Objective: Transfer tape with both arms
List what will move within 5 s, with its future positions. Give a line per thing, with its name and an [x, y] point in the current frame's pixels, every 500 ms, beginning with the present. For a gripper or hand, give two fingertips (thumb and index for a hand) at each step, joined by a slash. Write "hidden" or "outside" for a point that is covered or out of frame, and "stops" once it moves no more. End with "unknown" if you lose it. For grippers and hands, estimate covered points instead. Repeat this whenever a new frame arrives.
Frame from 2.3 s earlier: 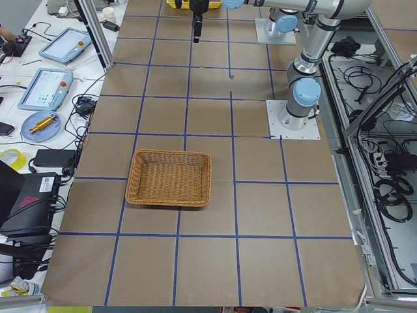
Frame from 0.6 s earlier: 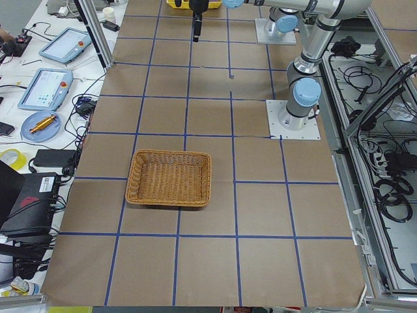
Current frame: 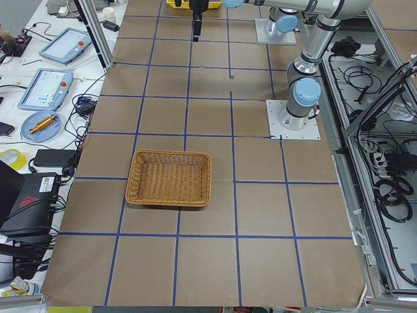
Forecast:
yellow tape roll: hidden hidden hidden hidden hidden hidden hidden hidden hidden [182, 27] [183, 39]
robot's right gripper: outside outside outside outside [192, 1]/outside [194, 3]/outside [195, 3]/outside outside outside [184, 20]/[185, 18] [179, 50]/[180, 48]

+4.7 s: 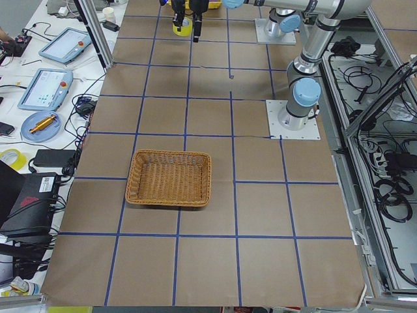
yellow tape roll: [182, 27] [184, 45] [185, 62] [186, 65] [186, 65] [186, 65] [185, 65] [181, 66] [177, 68] [174, 77] [174, 115]
human hand: [8, 42]/[14, 41] [8, 42]/[14, 41] [8, 42]/[14, 41] [8, 42]/[14, 41] [8, 42]/[15, 41] [10, 41]/[17, 39] [16, 35]/[22, 30] stops
robot's left gripper: [196, 43]/[195, 30] [194, 42]/[194, 30] [194, 42]/[194, 30] [190, 43]/[190, 30] [189, 53]/[185, 41] [195, 63]/[184, 54] [200, 67]/[188, 61] [196, 70]/[190, 66] [187, 70]/[185, 67] [173, 86]/[173, 84] [169, 125]/[170, 122]
robot's right gripper: [181, 31]/[183, 29] [180, 58]/[181, 56] [182, 68]/[184, 66] [180, 65]/[184, 61] [175, 34]/[181, 26] [188, 4]/outside outside outside outside stops

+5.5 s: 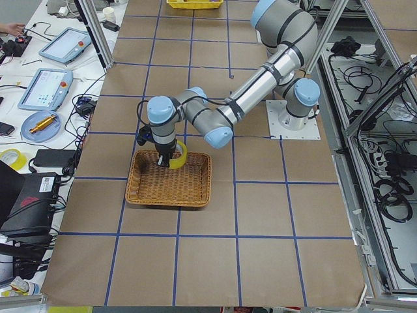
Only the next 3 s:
yellow tape roll: [175, 155] [172, 165] [170, 175] [169, 181] stops
human hand: [18, 34]/[25, 27] [14, 31]/[21, 25] [11, 28]/[17, 23] [11, 30]/[17, 24] [14, 36]/[21, 30] [15, 36]/[23, 30] [17, 34]/[24, 28]
robot's left gripper: [168, 168]/[170, 164] [167, 185]/[171, 179] [160, 155]/[172, 140] [170, 88]/[178, 75] [192, 49]/[193, 38] [197, 38]/[199, 28] [190, 39]/[192, 26]

